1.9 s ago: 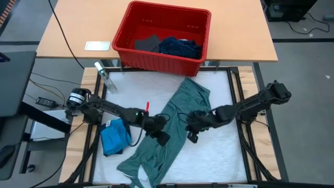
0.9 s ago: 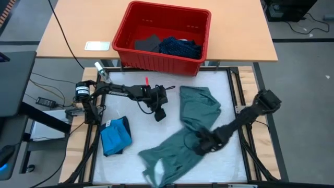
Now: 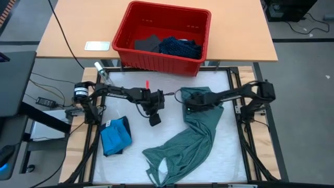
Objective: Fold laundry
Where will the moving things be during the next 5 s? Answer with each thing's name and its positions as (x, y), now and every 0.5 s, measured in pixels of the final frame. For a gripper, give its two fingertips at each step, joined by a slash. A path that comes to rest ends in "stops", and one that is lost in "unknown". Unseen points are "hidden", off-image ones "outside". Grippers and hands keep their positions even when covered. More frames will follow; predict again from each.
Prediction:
green patterned garment: (188, 136) (173, 134) (170, 133) (170, 133) (170, 133) (172, 131) (177, 132) (183, 136) (183, 136) (183, 136) (179, 134)
robot's left gripper: (157, 117)/(158, 121) (154, 110)/(155, 114) (148, 108)/(149, 112) (151, 98)/(153, 102) (145, 115)/(146, 120) (147, 128)/(147, 132) (148, 130)/(149, 134) (146, 133)/(147, 136) (148, 123)/(150, 125) (159, 106)/(161, 108) (160, 89)/(162, 90)
robot's right gripper: (196, 107)/(196, 107) (170, 105)/(170, 104) (163, 97)/(163, 96) (166, 113)/(166, 113) (166, 141)/(166, 141) (181, 146)/(181, 146) (194, 138)/(194, 138) (200, 161)/(200, 161) (188, 129)/(188, 129) (189, 108)/(189, 108) (172, 114)/(172, 114)

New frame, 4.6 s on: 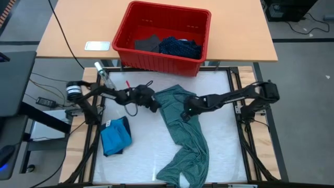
green patterned garment: (183, 136) (178, 134) (179, 131) (180, 128) (184, 121) (184, 122) (184, 122) (184, 125) (184, 133) (185, 130) (184, 125)
robot's left gripper: (160, 105)/(161, 106) (158, 85)/(160, 86) (167, 115)/(167, 117) (169, 123)/(170, 125) (165, 107)/(167, 108) (172, 134)/(171, 139) (177, 155)/(174, 166) (175, 167)/(175, 170) outside (179, 153)/(179, 154) (174, 124)/(175, 127)
robot's right gripper: (187, 111)/(187, 111) (176, 109)/(176, 109) (186, 117)/(186, 117) (191, 127)/(191, 127) (195, 111)/(195, 111) (201, 142)/(202, 138) (209, 168)/(207, 159) (206, 168)/(206, 166) (213, 181)/(213, 181) (203, 146)/(203, 145) (200, 134)/(202, 129)

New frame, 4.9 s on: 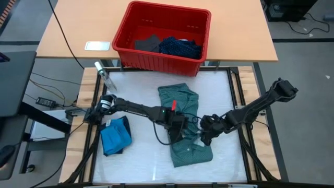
green patterned garment: (184, 125) (184, 125) (184, 125) (183, 124) (181, 128) (181, 128) (181, 128) (189, 136) (194, 137) (194, 122) (194, 100)
robot's left gripper: (175, 126)/(176, 128) (170, 138)/(171, 142) (184, 156)/(184, 160) (177, 159)/(177, 163) (171, 168)/(171, 171) (170, 171)/(170, 177) (172, 170)/(172, 178) (178, 175)/(178, 175) (181, 146)/(181, 146) (185, 112)/(185, 112) (188, 89)/(188, 89)
robot's right gripper: (201, 134)/(203, 131) (206, 146)/(208, 139) (199, 152)/(199, 146) (187, 122)/(190, 117) (195, 146)/(194, 139) (199, 170)/(195, 161) (200, 167)/(199, 161) (209, 178)/(208, 178) (205, 152)/(205, 152) (207, 121)/(207, 120) (207, 97)/(207, 97)

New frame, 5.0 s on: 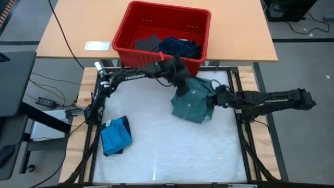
green patterned garment: (194, 100) (194, 97) (195, 95) (196, 93) (193, 111) (191, 124) (191, 119) (191, 113) (191, 107) stops
robot's left gripper: (188, 89)/(188, 89) (190, 72)/(191, 73) (190, 76)/(191, 77) (186, 98)/(188, 99) (182, 129)/(183, 130) (184, 117)/(186, 120) (181, 95)/(185, 98) (182, 90)/(185, 94) (180, 87)/(183, 90) (175, 96)/(178, 100) (173, 99)/(177, 102)
robot's right gripper: (207, 97)/(207, 97) (209, 85)/(213, 86) (208, 82)/(212, 82) (205, 102)/(208, 101) (202, 125)/(204, 124) (203, 124)/(204, 123) (203, 104)/(205, 103) (197, 102)/(199, 101) (203, 98)/(203, 97) (202, 108)/(203, 108) (209, 113)/(209, 113)

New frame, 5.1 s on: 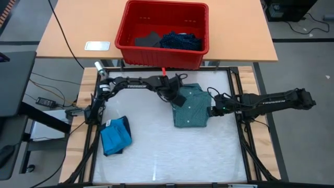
green patterned garment: (191, 106) (191, 106) (190, 106) (189, 106) (189, 107) (187, 107) (186, 107) (186, 107) (200, 116) (203, 118) (204, 119)
robot's left gripper: (174, 100)/(179, 102) (176, 100)/(177, 100) (178, 101)/(178, 101) (181, 100)/(181, 100) (178, 100)/(178, 100) (172, 97)/(172, 97) (169, 95)/(171, 95) (178, 96)/(181, 98) (188, 109)/(190, 110) (172, 109)/(176, 112) (125, 126)/(133, 131)
robot's right gripper: (209, 113)/(209, 113) (214, 115)/(214, 115) (206, 110)/(206, 110) (203, 108)/(203, 108) (204, 111)/(204, 111) (203, 110)/(203, 110) (201, 112)/(201, 112) (196, 103)/(196, 103) (211, 117)/(211, 117) (206, 109)/(207, 107) (188, 117)/(189, 113)

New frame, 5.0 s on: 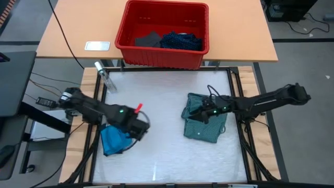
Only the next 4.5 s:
folded bright blue garment: (115, 137) (131, 133) (146, 128) (152, 126) (152, 126) (153, 126) (161, 120) (185, 111) (207, 115) (209, 114)
folded black garment: (116, 136) (130, 132) (143, 128) (149, 127) (149, 126) (150, 127) (158, 121) (183, 112) (203, 115) (205, 116)
robot's left gripper: (125, 126)/(133, 131) (111, 132)/(118, 137) (141, 130)/(146, 132) (134, 123)/(142, 127) (135, 126)/(144, 127) (144, 123)/(147, 124) (156, 118)/(156, 118) (179, 104)/(180, 104) (206, 109)/(206, 110) (199, 111)/(201, 111)
robot's right gripper: (188, 117)/(189, 113) (182, 119)/(184, 117) (182, 120)/(185, 118) (172, 118)/(175, 115) (157, 119)/(161, 116) (153, 127)/(156, 125) (159, 120)/(160, 120) (186, 109)/(186, 108) (211, 115)/(212, 115) (214, 118)/(219, 116)

